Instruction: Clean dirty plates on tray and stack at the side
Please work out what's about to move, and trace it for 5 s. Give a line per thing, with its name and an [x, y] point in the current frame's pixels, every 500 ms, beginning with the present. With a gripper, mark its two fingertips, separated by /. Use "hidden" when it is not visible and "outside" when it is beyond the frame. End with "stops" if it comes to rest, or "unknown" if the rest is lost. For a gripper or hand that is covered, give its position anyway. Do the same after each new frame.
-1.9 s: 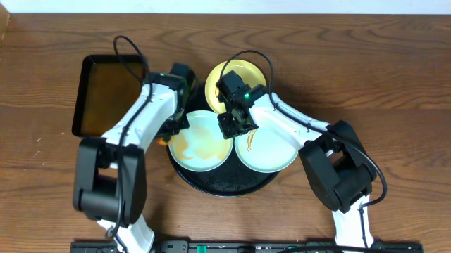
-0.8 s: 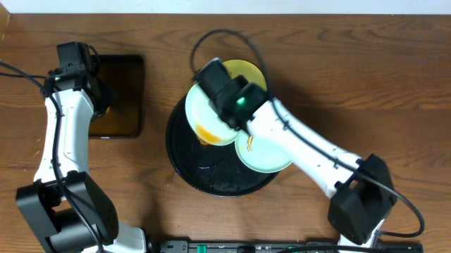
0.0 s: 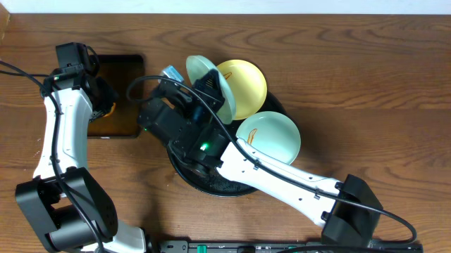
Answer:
pale green plate: [211, 89] [209, 111] [207, 134] [206, 147] [206, 147] [206, 147] [206, 148] [202, 145] stops
robot's right gripper: [215, 73]/[215, 73] [227, 99]/[227, 99] [235, 113]/[246, 108] [230, 130]/[246, 127] [227, 142]/[243, 139] [231, 144]/[242, 142] [232, 147]/[242, 145] [235, 147]/[235, 147] [223, 138]/[224, 137] [227, 127]/[234, 124] [224, 128]/[232, 125]

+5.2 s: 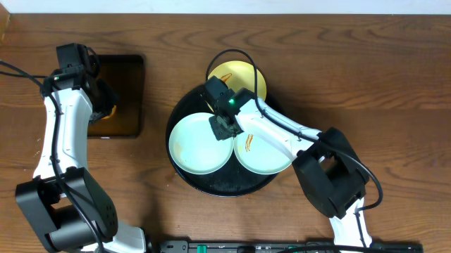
pale green plate: [201, 143] [195, 144] [181, 146] [201, 107] [276, 54] [300, 70] [324, 86] [334, 93] stops
yellow plate: [235, 91] [235, 91] [235, 91] [235, 91] [235, 91] [235, 91] [235, 91] [235, 91] [235, 91] [230, 92] [208, 103]
robot's right gripper: [225, 130]/[232, 127] [227, 130]/[227, 130] [209, 131]/[209, 131] [214, 102]/[214, 102] [305, 66]/[305, 66] [363, 94]/[363, 94] [334, 89]/[348, 99] [263, 91]/[282, 97] [254, 98]/[271, 104] [249, 99]/[257, 102] [236, 109]/[236, 109]

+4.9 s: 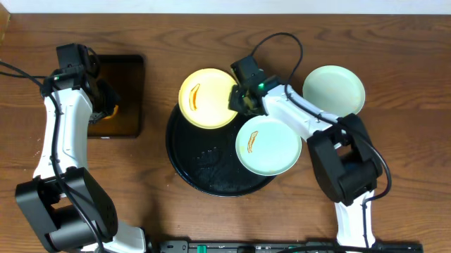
yellow plate: [209, 98] [202, 123] [204, 138] stops
orange sponge: [108, 110] [108, 110] [108, 110] [147, 106] [183, 119] [205, 131] [197, 140] [183, 136] [202, 128] [196, 135] [174, 131]
robot's left gripper: [103, 107]/[105, 106] [103, 107]/[105, 106] [106, 106]/[107, 105] [145, 107]/[147, 106] [184, 122]/[185, 121] [206, 135]/[207, 134] [198, 145]/[199, 144] [175, 142]/[176, 142] [201, 127]/[203, 127] [196, 138]/[197, 137] [166, 132]/[167, 132]
robot's right gripper: [238, 105]/[238, 105] [231, 125]/[231, 125] [235, 134]/[235, 134] stops

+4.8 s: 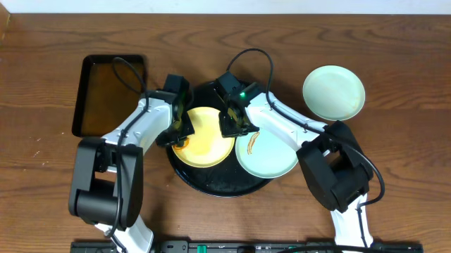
yellow plate: [203, 137] [202, 137] [202, 137] [202, 137] [201, 137] [209, 123] [215, 112] [215, 112] [213, 113] [207, 113] [201, 113]
orange sponge: [180, 138] [165, 121] [191, 136] [175, 126] [149, 110] hidden hidden [104, 105] stops
robot's left gripper: [175, 139]/[176, 139] [161, 117]/[162, 117] [194, 139]/[195, 139] [174, 147]/[175, 147] [147, 106]/[149, 106] [91, 96]/[92, 95] [97, 102]/[98, 101] stops
robot's right gripper: [234, 131]/[234, 131] [233, 132]/[233, 132] [233, 132]/[233, 132] [232, 132]/[232, 132] [232, 131]/[232, 131] [234, 96]/[234, 96] [233, 85]/[239, 81] [243, 98]/[256, 96] [242, 114]/[243, 114] [232, 112]/[232, 112] [229, 107]/[229, 107]

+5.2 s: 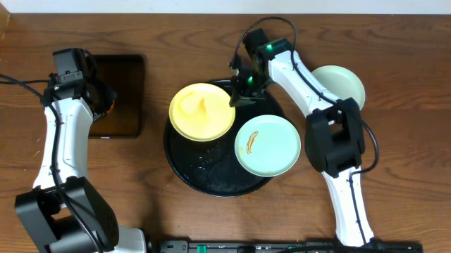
yellow plate: [202, 112] [228, 100] [225, 111] [206, 122] [205, 122] [202, 124] [202, 118] [207, 102] [232, 86] [288, 72] [321, 73]
pale green plate with sauce streak: [268, 145] [268, 145] [266, 151] [263, 158] stops
robot's right gripper: [232, 104]/[232, 104] [265, 59]/[265, 59] [241, 67]/[241, 67] [240, 80]/[256, 72] [221, 111]/[248, 107] [230, 118]/[233, 118] [229, 114]/[229, 114] [235, 100]/[235, 100] [259, 91]/[259, 91] [318, 76]/[318, 76] [361, 80]/[361, 80]

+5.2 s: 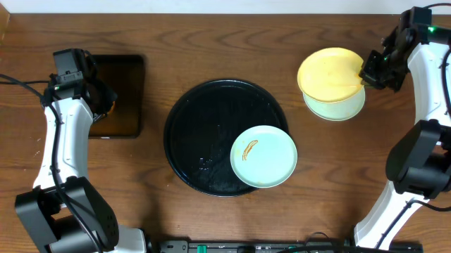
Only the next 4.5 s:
yellow plate: [332, 75] [333, 91] stops
pale green plate with sauce streak: [264, 157] [264, 157] [264, 157] [264, 157] [264, 157] [264, 157] [261, 155] [250, 150] [236, 141] [224, 135]
robot's right gripper: [364, 82]/[364, 82] [340, 83]/[366, 97] [298, 114]/[330, 120] [293, 139]/[328, 147] [278, 164]/[303, 175] [280, 169]/[296, 178] [278, 171]/[292, 178] [278, 163]/[278, 163] [259, 128]/[259, 128] [252, 131]/[252, 131]

